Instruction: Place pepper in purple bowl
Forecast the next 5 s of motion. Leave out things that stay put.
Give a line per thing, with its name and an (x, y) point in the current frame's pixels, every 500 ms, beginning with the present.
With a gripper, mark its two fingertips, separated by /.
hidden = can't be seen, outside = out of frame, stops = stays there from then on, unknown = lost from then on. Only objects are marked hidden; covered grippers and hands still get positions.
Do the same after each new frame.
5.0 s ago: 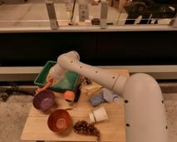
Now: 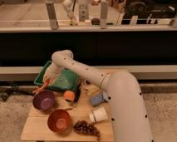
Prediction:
orange-red chili pepper: (43, 87) (46, 95) (47, 99) stops
robot gripper: (44, 83)/(49, 85) (38, 79)/(53, 87) (36, 77)/(54, 88) stops

